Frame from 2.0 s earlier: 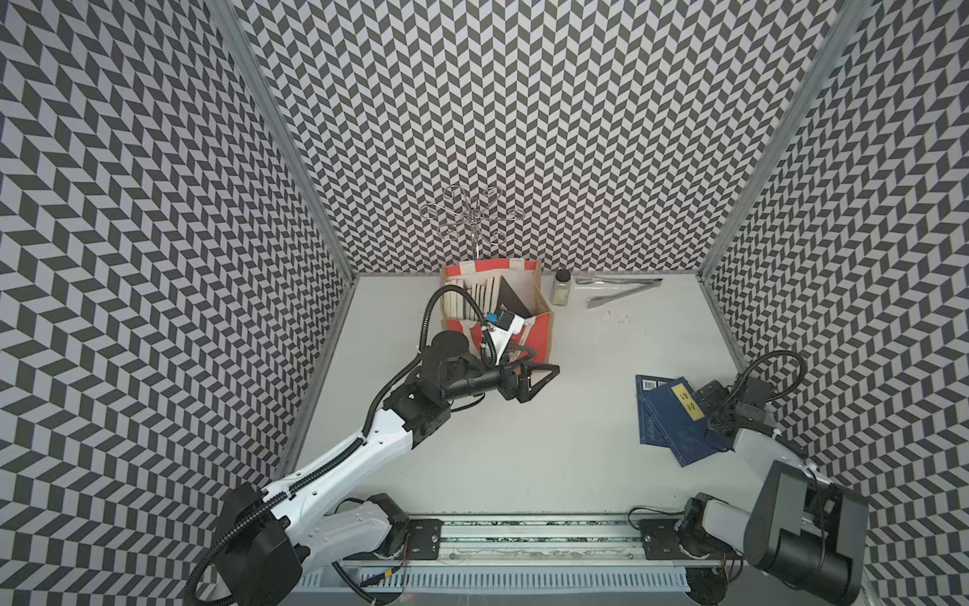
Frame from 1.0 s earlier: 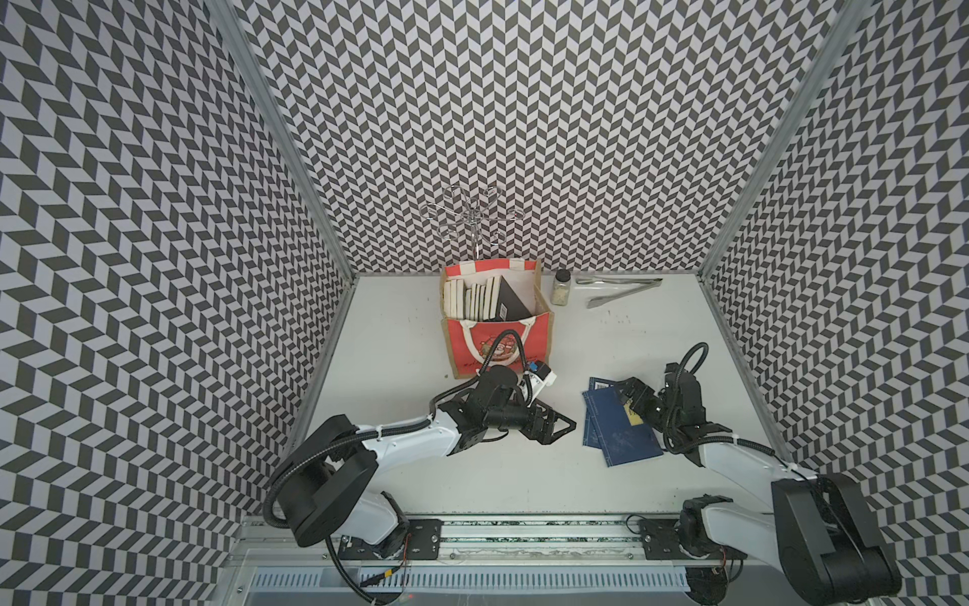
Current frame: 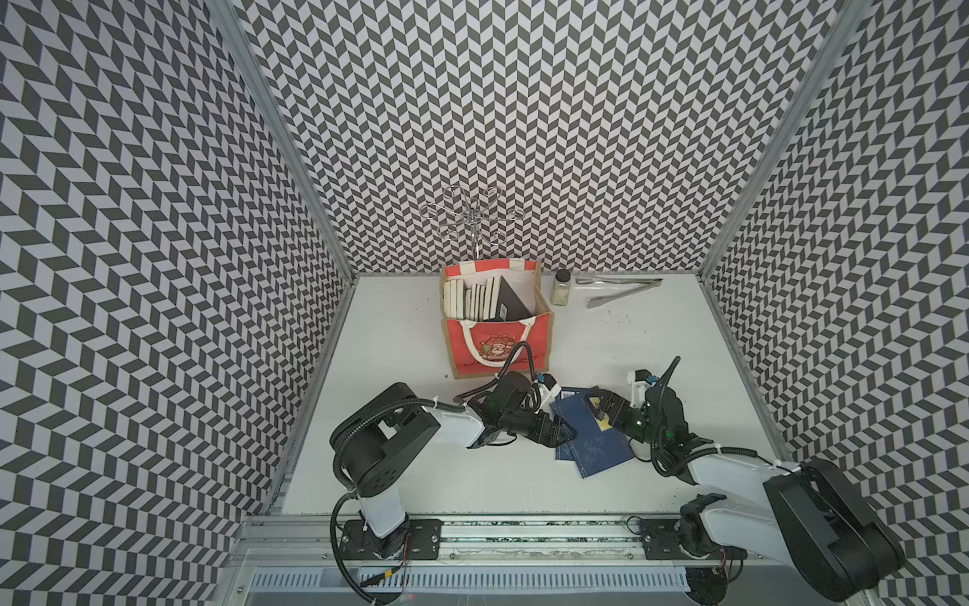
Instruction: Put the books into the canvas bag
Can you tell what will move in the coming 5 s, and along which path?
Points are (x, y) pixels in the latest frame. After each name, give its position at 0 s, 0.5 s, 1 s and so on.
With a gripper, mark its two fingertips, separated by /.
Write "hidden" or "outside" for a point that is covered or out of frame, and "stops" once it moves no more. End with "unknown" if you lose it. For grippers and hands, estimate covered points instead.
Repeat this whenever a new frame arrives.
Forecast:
blue book with yellow title label: (594, 435) (592, 435) (591, 435) (583, 439) (574, 437) (561, 438) (555, 431) (552, 429) (545, 421) (531, 401) (524, 406)
robot's left gripper: (556, 427)/(577, 436) (552, 415)/(571, 420) (553, 413)/(565, 415) (560, 410)/(560, 410) (554, 403)/(554, 403) (538, 405)/(539, 405) (531, 397)/(531, 397) (532, 398)/(532, 399) (525, 389)/(527, 391) (475, 345)/(501, 352) (483, 365)/(507, 379)
robot's right gripper: (585, 397)/(607, 411) (583, 402)/(605, 414) (582, 403)/(603, 415) (580, 405)/(602, 416) (591, 416)/(614, 425) (592, 410)/(610, 410) (574, 440)/(586, 433) (565, 434)/(575, 426) (563, 432)/(564, 431) (549, 401)/(549, 398) (543, 405)/(542, 403)

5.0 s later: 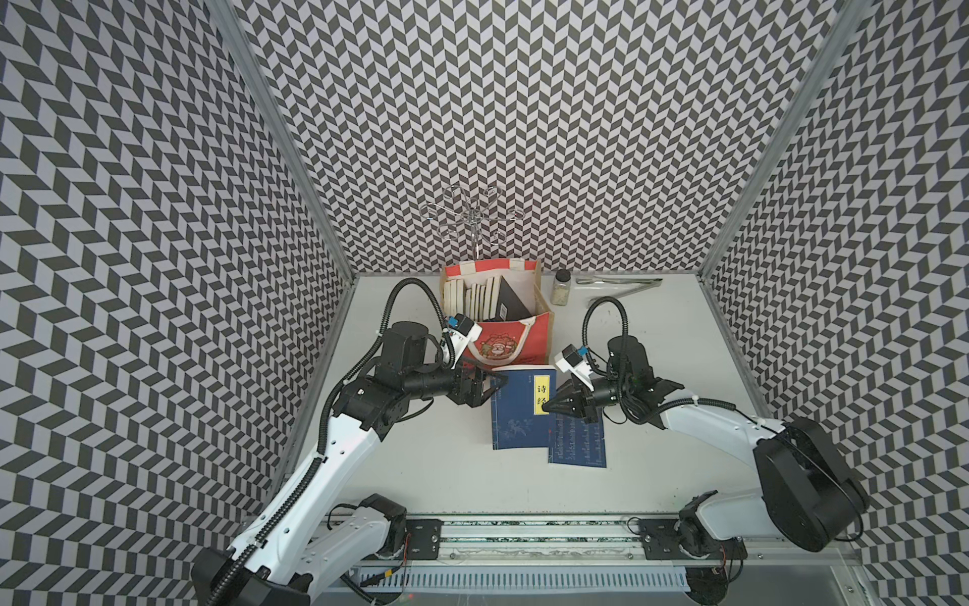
blue book with yellow title label: (524, 408) (521, 427) (519, 429) (516, 419) (519, 412) stops
robot's left gripper: (484, 366)/(507, 379) (515, 388)/(532, 404) (517, 392)/(533, 404) (515, 383)/(531, 395) (508, 369)/(523, 379) (515, 370)/(529, 381) (502, 367)/(519, 379) (498, 367)/(517, 381) (501, 369)/(521, 384) (464, 349)/(492, 359) (485, 373)/(505, 384)
robot's right gripper: (542, 407)/(542, 405) (539, 422)/(538, 420) (538, 425)/(537, 423) (541, 413)/(540, 404) (543, 422)/(537, 394) (531, 419)/(529, 415) (532, 423)/(532, 421) stops

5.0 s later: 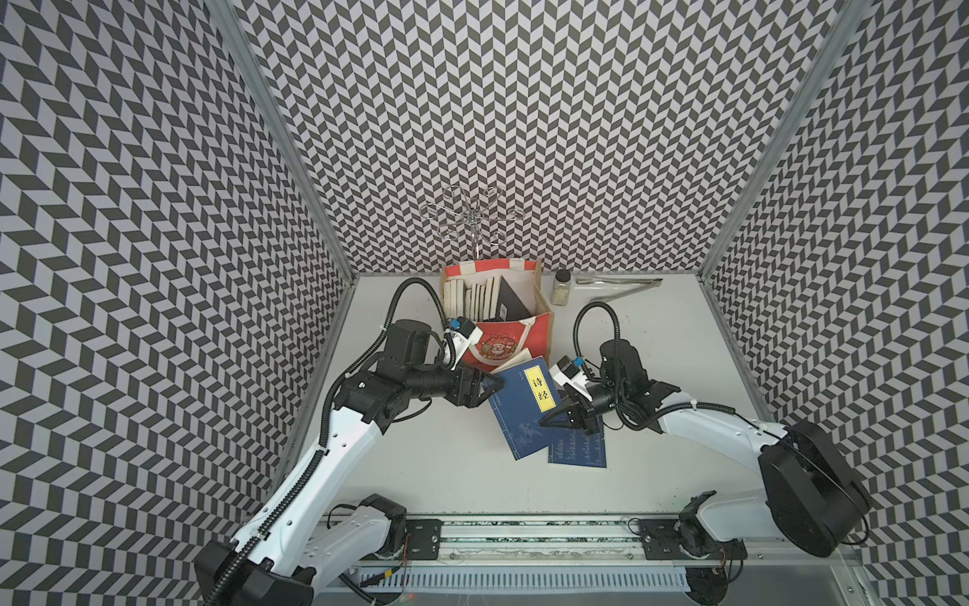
blue book with yellow title label: (525, 409) (527, 411) (528, 411) (517, 357) (506, 304) (499, 269) (503, 274) (512, 289) (516, 300) (515, 308) (515, 311)
robot's left gripper: (483, 373)/(503, 383) (502, 381)/(510, 387) (509, 385)/(510, 385) (498, 310)/(499, 310) (478, 255)/(480, 255) (476, 265)/(478, 265) (480, 268)/(482, 268) (493, 281)/(494, 280) (502, 290)/(506, 289) (492, 286)/(512, 282) (534, 388)/(554, 398)
robot's right gripper: (540, 422)/(539, 420) (541, 426)/(540, 424) (541, 427)/(540, 424) (554, 396)/(561, 366) (572, 376)/(592, 356) (576, 376)/(598, 358) (576, 378)/(598, 360) (576, 379)/(598, 361) (588, 371)/(614, 363) (587, 382)/(614, 379) (588, 409)/(618, 413)

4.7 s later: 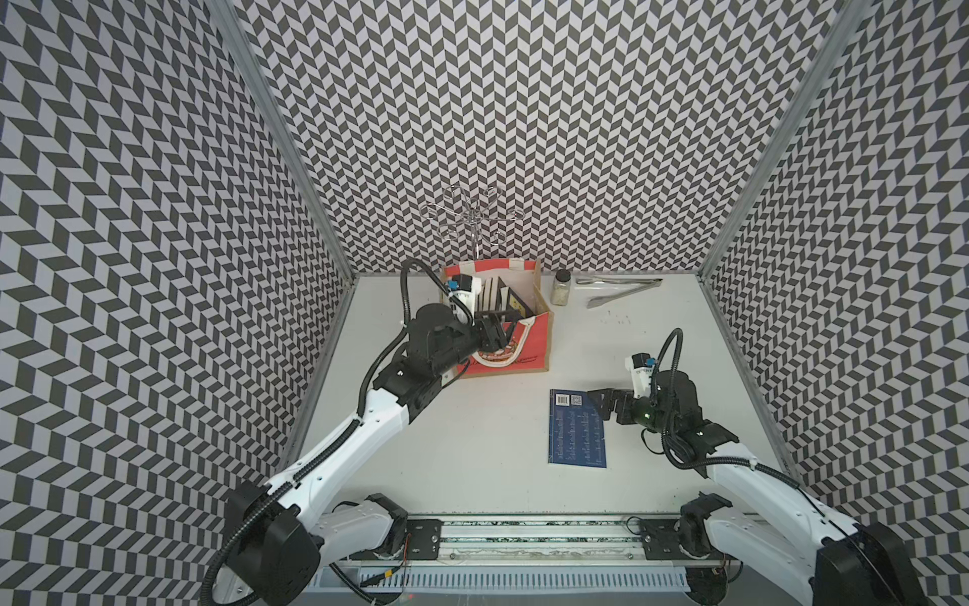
blue book with white barcodes: (577, 429) (574, 428) (572, 427) (569, 426) (567, 425) (565, 423) (564, 416) (560, 414) (569, 416) (566, 418) (561, 412)
robot's left gripper: (501, 313)/(520, 313) (533, 408)/(554, 418) (544, 424)/(565, 425) (545, 421)/(564, 418) (545, 416)/(563, 412) (544, 412)/(562, 409) (542, 407)/(560, 404) (547, 417)/(564, 414) (546, 425)/(563, 422) (548, 425)/(563, 421) (548, 422)/(549, 422)
robot's right gripper: (588, 393)/(617, 394) (586, 419)/(616, 424) (580, 431)/(609, 437) (574, 433)/(597, 436) (580, 440)/(592, 442) (582, 434)/(590, 437) (585, 427)/(587, 428) (584, 417)/(585, 417) (592, 404)/(609, 411) (571, 415)/(588, 418) (576, 419)/(594, 421)

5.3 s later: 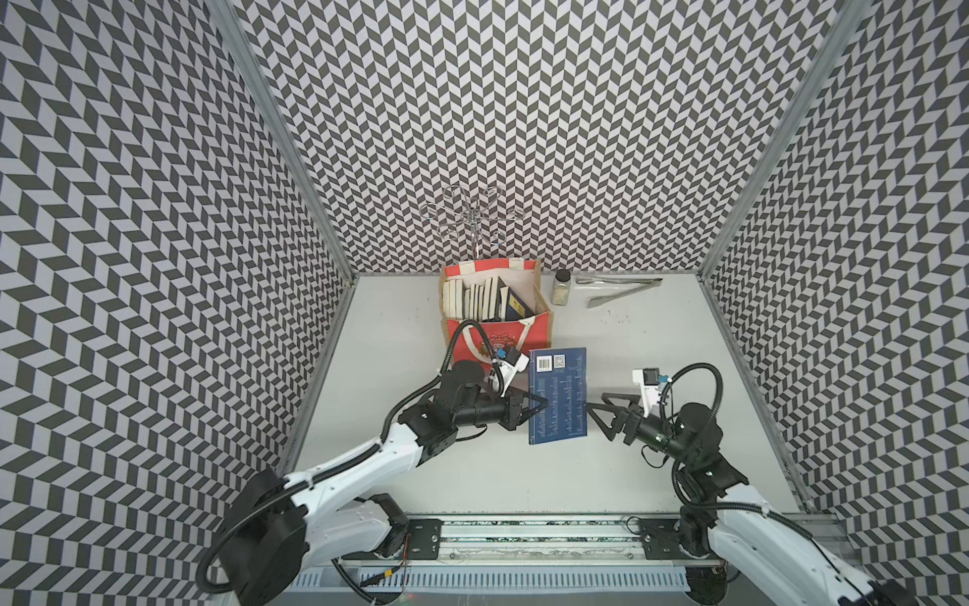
blue book with white barcodes: (557, 395) (518, 353) (526, 349) (531, 355) (537, 371) (535, 395) (532, 396) (518, 344) (496, 249) (503, 272) (514, 289)
robot's left gripper: (544, 401)/(545, 401) (511, 367)/(512, 367) (520, 365)/(521, 365) (522, 368)/(526, 370) (472, 339)/(496, 353) (488, 362)/(509, 385) (497, 382)/(506, 390) (490, 328)/(491, 328) (473, 248)/(474, 248) (485, 268)/(487, 268) (498, 281)/(499, 281)
robot's right gripper: (587, 406)/(602, 396) (586, 398)/(591, 390) (559, 376)/(562, 372) (562, 366)/(561, 365) (568, 381)/(567, 379) (565, 396)/(564, 395) (565, 395)/(564, 394) (579, 381)/(566, 370) (575, 348)/(585, 335) (585, 353)/(606, 344) (585, 354)/(607, 346)

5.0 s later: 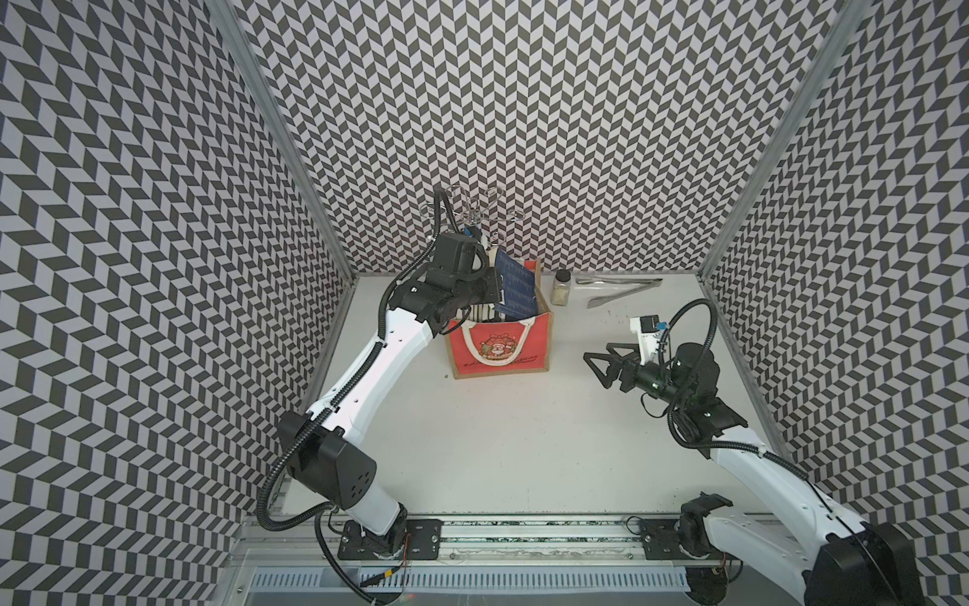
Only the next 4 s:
blue book with white barcodes: (513, 288) (518, 303) (518, 312) stops
robot's left gripper: (497, 280)/(498, 280) (510, 298)/(511, 298) (510, 288)/(528, 287) (402, 283)/(439, 272) (346, 350)/(380, 328) (370, 363)/(406, 350) (379, 355)/(416, 348) stops
robot's right gripper: (585, 355)/(607, 346) (585, 356)/(607, 347) (586, 355)/(608, 347) (589, 355)/(616, 350) (618, 353)/(654, 360) (646, 347)/(686, 362) (653, 347)/(694, 358) (645, 341)/(685, 347) (644, 341)/(684, 346)

